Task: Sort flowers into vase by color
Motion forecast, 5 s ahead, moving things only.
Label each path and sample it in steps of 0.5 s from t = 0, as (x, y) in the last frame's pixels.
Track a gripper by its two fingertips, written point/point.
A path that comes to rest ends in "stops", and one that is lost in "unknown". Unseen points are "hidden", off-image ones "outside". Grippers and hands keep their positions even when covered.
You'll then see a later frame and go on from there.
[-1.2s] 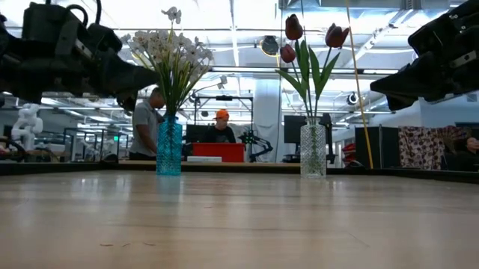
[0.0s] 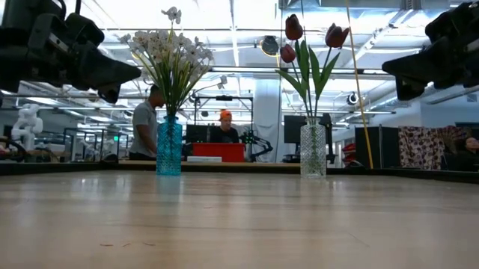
robot's left gripper: (139, 72)/(139, 72) (132, 79)/(132, 79) (124, 78)/(124, 78) (121, 69)/(121, 69) (121, 70)/(121, 70) (121, 70)/(121, 70) (121, 71)/(121, 71) (122, 71)/(122, 71) (122, 71)/(122, 71) (119, 68)/(119, 68) (115, 64)/(115, 64)
robot's right gripper: (384, 68)/(384, 68) (384, 65)/(384, 65) (381, 65)/(381, 65) (382, 62)/(382, 62) (382, 59)/(382, 59) (382, 59)/(382, 59) (384, 54)/(384, 54) (380, 65)/(380, 65) stops

